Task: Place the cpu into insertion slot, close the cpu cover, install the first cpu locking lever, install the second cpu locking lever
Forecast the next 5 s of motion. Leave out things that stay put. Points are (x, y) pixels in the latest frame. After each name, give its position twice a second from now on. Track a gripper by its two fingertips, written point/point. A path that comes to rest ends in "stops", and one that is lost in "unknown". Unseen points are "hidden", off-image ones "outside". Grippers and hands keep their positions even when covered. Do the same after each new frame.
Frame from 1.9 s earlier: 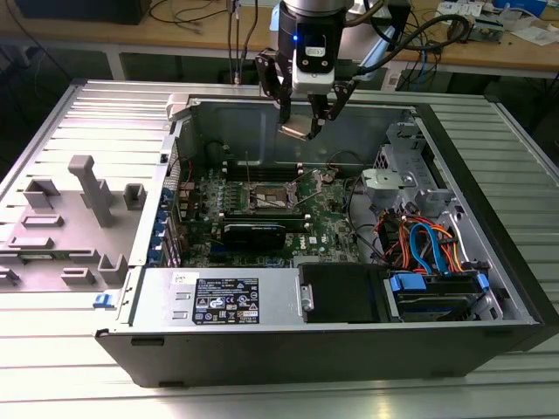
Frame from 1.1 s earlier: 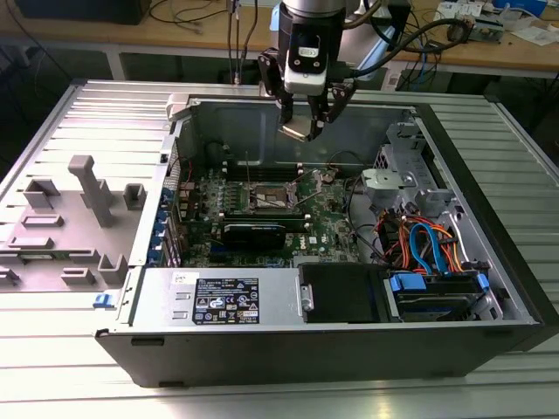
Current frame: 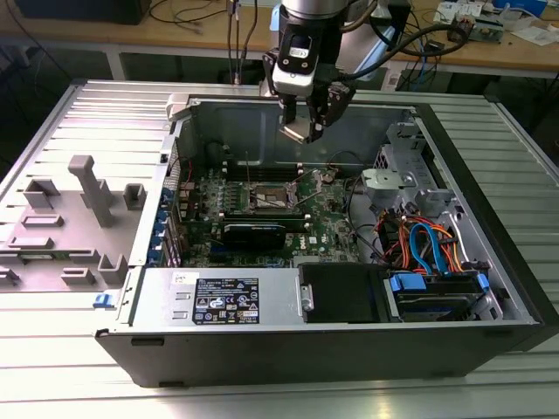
gripper: (313, 139)/(291, 125) (312, 141)/(292, 126) (312, 143)/(293, 127) (310, 144)/(292, 128) (309, 144)/(291, 128) (309, 144)/(291, 128) (309, 145)/(292, 128) (309, 146)/(294, 129) (308, 147)/(295, 129) (307, 148)/(295, 130) (304, 150)/(294, 131)

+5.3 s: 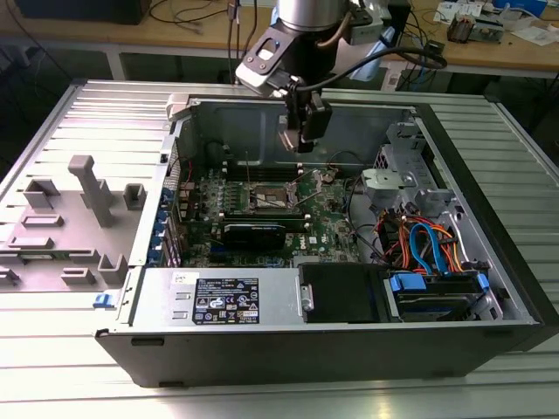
square silver CPU: (294, 141) (294, 143) (294, 145) (294, 145) (294, 145) (294, 145) (295, 146) (296, 148) (296, 150) stops
gripper: (303, 151)/(294, 133) (302, 153)/(295, 135) (300, 157)/(295, 138) (300, 157)/(295, 138) (300, 157)/(295, 138) (300, 157)/(295, 138) (300, 157)/(296, 138) (299, 158)/(297, 139) (299, 159)/(298, 140) (298, 164)/(297, 145) (298, 166)/(297, 147)

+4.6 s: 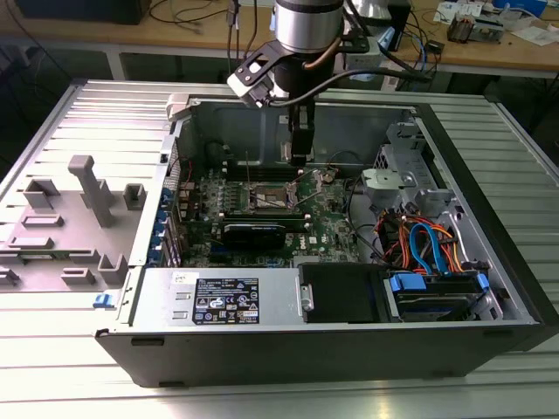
square silver CPU: (297, 153) (296, 153) (296, 153) (293, 155) (289, 160) (284, 164) (279, 168) (273, 170) (270, 171) stops
gripper: (298, 165)/(297, 146) (298, 166)/(297, 147) (297, 166)/(296, 147) (296, 166)/(295, 147) (290, 170)/(290, 151) (287, 175)/(285, 156) (281, 180)/(278, 161) (275, 182)/(273, 163) stops

